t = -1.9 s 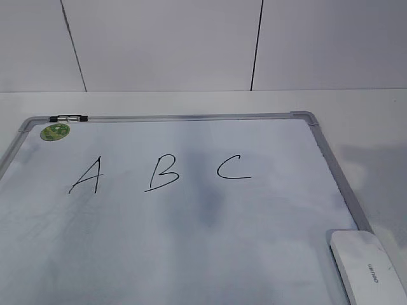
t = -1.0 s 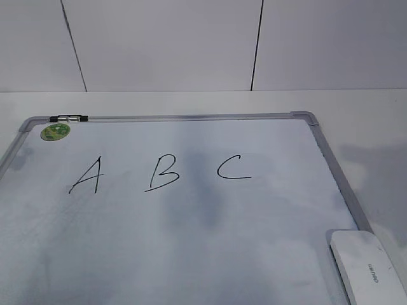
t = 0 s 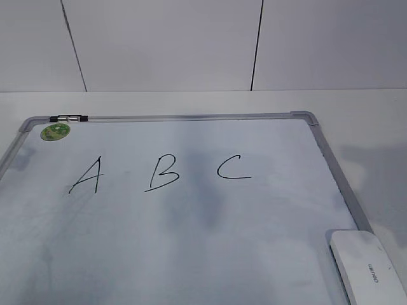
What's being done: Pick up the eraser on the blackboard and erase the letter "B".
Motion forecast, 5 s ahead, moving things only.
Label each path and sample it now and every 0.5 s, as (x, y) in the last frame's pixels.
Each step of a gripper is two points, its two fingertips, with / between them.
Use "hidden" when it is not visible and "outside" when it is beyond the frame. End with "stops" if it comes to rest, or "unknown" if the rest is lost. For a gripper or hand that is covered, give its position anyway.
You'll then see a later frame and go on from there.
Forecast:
black robot gripper: outside outside outside outside outside (350, 278)/(406, 271) (346, 276)/(405, 272) (342, 281)/(403, 280) (342, 285)/(403, 283) stops

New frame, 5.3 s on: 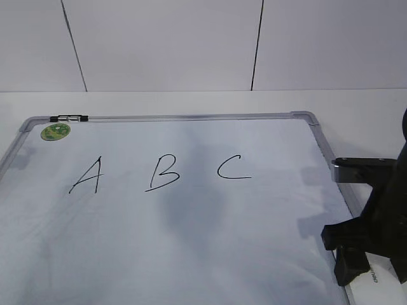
white board eraser: (369, 272) (369, 268) (360, 239) (296, 191) (225, 157) (179, 172) (174, 185) (168, 190) (166, 185) (164, 180) (178, 163)
black robot gripper: (341, 285)/(401, 283) (338, 277)/(399, 275) (329, 240)/(389, 236) (266, 192)/(323, 185) (199, 159)/(250, 149) (155, 176)/(199, 164) (149, 189)/(191, 175) (145, 198)/(185, 178) (144, 193)/(183, 173) (142, 187)/(181, 168) (157, 168)/(195, 153)

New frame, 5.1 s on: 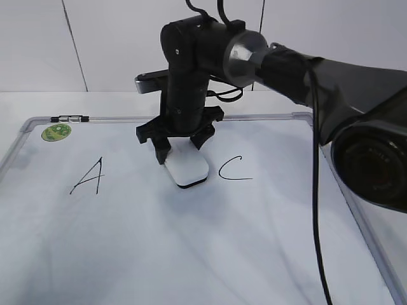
white board eraser: (181, 159) (181, 159) (161, 168) (155, 172) (150, 176) (147, 178) (156, 172) (165, 165) (174, 159) (184, 155) (195, 150)
black robot gripper: (161, 163)/(198, 149) (162, 164)/(198, 148) (140, 175)/(176, 155) (134, 179)/(171, 158) (128, 183)/(166, 162) (125, 185)/(162, 164) (134, 178)/(172, 159) (143, 170)/(181, 154) (153, 163)/(191, 149) (163, 158)/(201, 145) (174, 154)/(211, 141)

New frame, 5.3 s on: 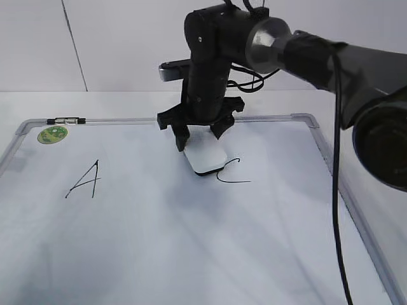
white board eraser: (202, 147) (195, 130) (206, 112) (246, 104) (302, 125) (342, 157) (340, 167) (339, 165) (330, 167) (321, 169) (326, 171)
black robot gripper: (181, 151)/(218, 139) (173, 132)/(212, 122) (181, 115)/(224, 103) (216, 108)/(267, 93) (270, 128)/(325, 115) (310, 159)/(365, 148) (311, 170)/(361, 159) (312, 167)/(359, 158) (304, 169)/(349, 160) (296, 171)/(340, 162) (302, 172)/(345, 165)

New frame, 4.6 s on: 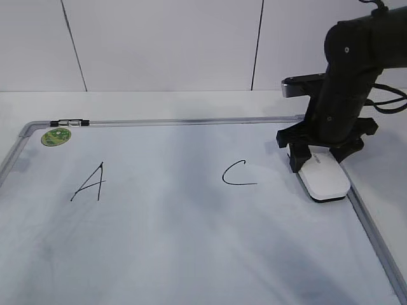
white board eraser: (320, 170) (327, 171) stops
black robot gripper: (295, 172)/(338, 163) (303, 172)/(346, 165) (306, 173)/(350, 166) (308, 176)/(351, 170) (307, 167)/(350, 162) (305, 148)/(347, 144) (313, 114)/(356, 112) (326, 78)/(374, 78) (355, 66)/(406, 65) outside outside

